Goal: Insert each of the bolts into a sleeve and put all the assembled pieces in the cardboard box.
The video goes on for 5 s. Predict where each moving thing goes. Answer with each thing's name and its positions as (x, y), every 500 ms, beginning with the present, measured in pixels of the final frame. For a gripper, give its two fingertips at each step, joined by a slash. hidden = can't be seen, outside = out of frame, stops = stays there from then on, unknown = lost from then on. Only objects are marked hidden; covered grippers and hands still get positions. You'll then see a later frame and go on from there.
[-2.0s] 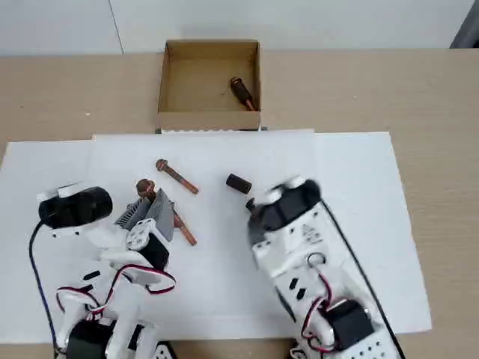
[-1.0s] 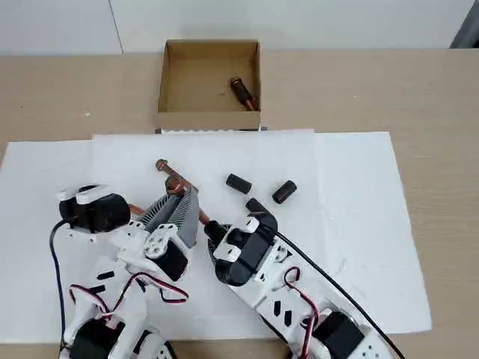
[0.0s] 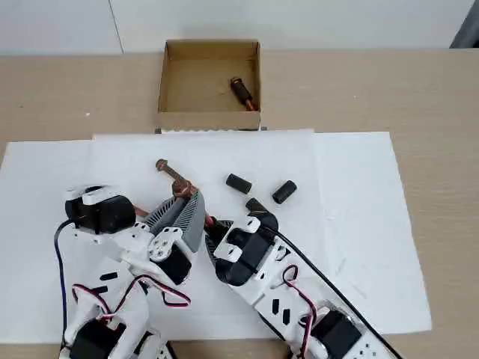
copper-coloured bolt: (196, 206) (202, 218) (208, 225) (213, 231) (245, 215) (265, 196) (265, 182) hidden hidden hidden hidden
black sleeve: (219, 233) (218, 228) (217, 230) (216, 231) (245, 214) (264, 203) hidden hidden hidden hidden hidden
left gripper: (182, 197)/(198, 190) (188, 210)/(205, 204) (188, 205)/(211, 203) (188, 199)/(216, 201) (160, 198)/(178, 199) (144, 199)/(155, 201) (147, 204)/(158, 205) stops
right gripper: (206, 235)/(224, 221) (204, 231)/(216, 212) (205, 233)/(217, 213) (206, 235)/(218, 214) (234, 217)/(250, 202) (251, 198)/(270, 188) (243, 157)/(261, 149) (232, 109)/(250, 102) (227, 104)/(245, 98) (223, 100)/(240, 93) (222, 100)/(241, 93)

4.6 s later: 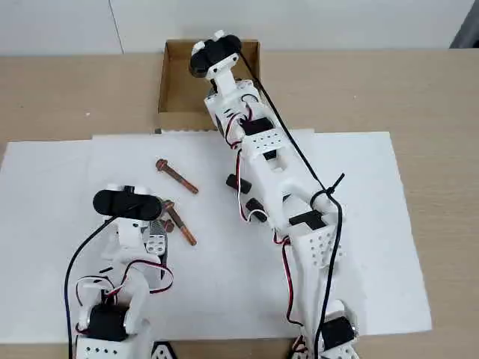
left gripper: (149, 206)/(160, 207) (149, 206)/(160, 207) (149, 206)/(160, 207) (149, 206)/(160, 207) (149, 206)/(160, 207) (149, 206)/(160, 207) (149, 206)/(160, 207) (149, 206)/(160, 207) (149, 206)/(160, 207) (149, 206)/(160, 207) (128, 211)/(140, 212)
right gripper: (222, 99)/(239, 92) (222, 101)/(242, 94) (223, 102)/(245, 96) (226, 137)/(247, 128) (228, 162)/(248, 150) (230, 180)/(247, 166) (231, 187)/(245, 173) (233, 190)/(244, 176) (234, 189)/(244, 177) (242, 162)/(255, 152) (283, 195)/(297, 186)

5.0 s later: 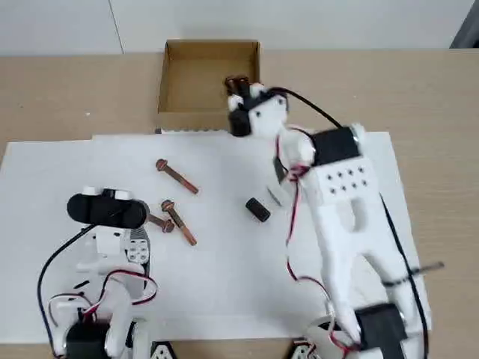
copper-coloured bolt: (177, 176) (177, 176) (177, 176) (177, 176) (177, 176) (177, 176) (176, 177) (181, 171) (190, 161) (189, 170) (183, 193)
left gripper: (128, 211)/(140, 212) (115, 196)/(135, 192) (108, 182)/(134, 175) (126, 178)/(151, 168) (144, 174)/(168, 161) (156, 172)/(175, 161) (161, 174)/(176, 165) (168, 167)/(181, 159) (177, 154)/(191, 147) (177, 163)/(192, 159) (172, 188)/(189, 185)
right gripper: (283, 195)/(297, 186) (318, 223)/(333, 215) (348, 245)/(364, 239) (354, 247)/(370, 243) (360, 250)/(377, 246) (362, 251)/(379, 248) (362, 251)/(379, 248) (362, 250)/(380, 247) (363, 248)/(380, 245) (345, 240)/(363, 236) (316, 228)/(333, 222)

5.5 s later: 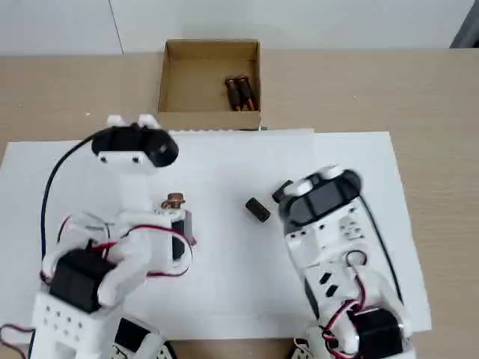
copper-coloured bolt: (177, 216) (161, 213) (149, 206) (157, 192) (190, 198) (202, 197) (214, 207) (225, 217) (228, 226) (230, 230) (238, 226)
black sleeve: hidden hidden (267, 207) (238, 214) (227, 221) (228, 221) hidden hidden hidden hidden (241, 218)
left gripper: (167, 212)/(185, 211) (149, 204)/(166, 201) (134, 195)/(150, 190) (138, 183)/(155, 175) (172, 186)/(190, 180) (184, 185)/(202, 179) (197, 194)/(215, 190) (210, 203)/(228, 202) (211, 212)/(231, 212) (209, 205)/(236, 211) (181, 188)/(212, 193)
right gripper: (287, 216)/(304, 208) (273, 214)/(291, 204) (256, 214)/(273, 202) (227, 220)/(245, 207) (217, 226)/(235, 212) (217, 226)/(235, 212) (217, 226)/(235, 212) (218, 226)/(234, 212) (216, 227)/(233, 213) (217, 228)/(234, 214) (224, 223)/(242, 211)

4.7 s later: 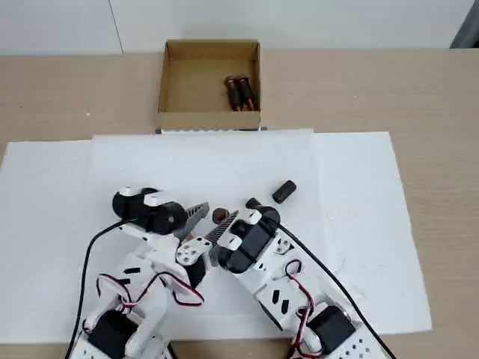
copper-coloured bolt: (231, 232) (243, 222) (248, 205) (220, 156) (223, 103) (220, 80) hidden hidden hidden hidden (225, 90)
black sleeve: hidden (241, 218) (245, 203) (221, 157) (223, 104) (220, 80) hidden hidden hidden hidden (225, 90)
left gripper: (208, 203)/(238, 211) (162, 179)/(195, 181) (155, 202)/(184, 201) (159, 211)/(186, 211) stops
right gripper: (217, 228)/(234, 214) (228, 220)/(247, 209) (230, 203)/(251, 193) (205, 163)/(228, 153) (213, 112)/(232, 106) (213, 89)/(231, 83) (213, 90)/(232, 82) (212, 91)/(235, 78) (211, 80)/(234, 65) (212, 61)/(231, 50) (223, 56)/(239, 48)

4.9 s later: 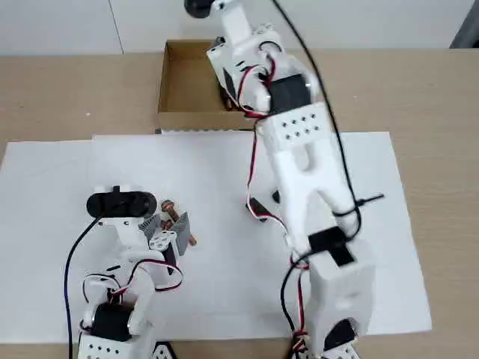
left gripper: (159, 215)/(186, 212) (158, 208)/(177, 208) (157, 204)/(169, 205) (152, 205)/(164, 207) (148, 207)/(159, 208) (147, 207)/(158, 209) (147, 207)/(158, 209) (147, 207)/(158, 209) (147, 207)/(158, 209) (142, 206)/(154, 208) (130, 203)/(144, 205)
right gripper: (212, 46)/(228, 37) (267, 97)/(287, 91) (307, 144)/(330, 139) (288, 177)/(309, 167) (269, 210)/(289, 196) (260, 217)/(278, 201) (254, 216)/(270, 201) (251, 216)/(264, 203) (250, 213)/(262, 200) (258, 204)/(271, 192) (284, 195)/(298, 186)

